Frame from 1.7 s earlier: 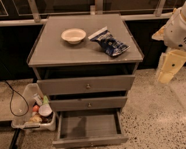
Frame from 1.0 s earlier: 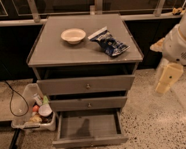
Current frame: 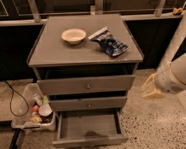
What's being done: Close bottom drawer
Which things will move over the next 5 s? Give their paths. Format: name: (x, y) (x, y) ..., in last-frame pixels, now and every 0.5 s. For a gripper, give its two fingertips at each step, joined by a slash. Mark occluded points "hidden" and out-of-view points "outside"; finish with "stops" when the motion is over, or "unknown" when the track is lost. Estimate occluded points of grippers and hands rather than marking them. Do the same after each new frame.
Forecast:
robot gripper with yellow fingers: (142, 88)/(142, 96) (139, 92)/(139, 99) (132, 99)/(132, 105) (127, 105)/(127, 110) (129, 106)/(128, 110) (126, 107)/(125, 112) (122, 113)/(121, 117) (120, 118)/(119, 121) (117, 123)/(116, 126) (113, 131)/(112, 134) (111, 139)/(110, 141)

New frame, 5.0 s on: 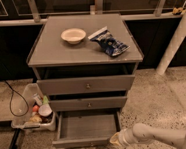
gray wooden drawer with knob: (90, 129) (90, 129) (90, 129) (90, 129) (90, 129) (90, 128) (90, 124) (90, 121) (90, 119) (90, 117) (90, 117)
robot gripper with yellow fingers: (111, 139)/(110, 141) (110, 140)/(109, 142) (110, 140)/(109, 143) (110, 141)/(109, 144) (110, 142)/(108, 146) (110, 141)/(108, 147) (109, 136)/(108, 148) (107, 132)/(107, 147) (105, 131)/(104, 140) (102, 130)/(101, 134) (101, 129)/(100, 132)

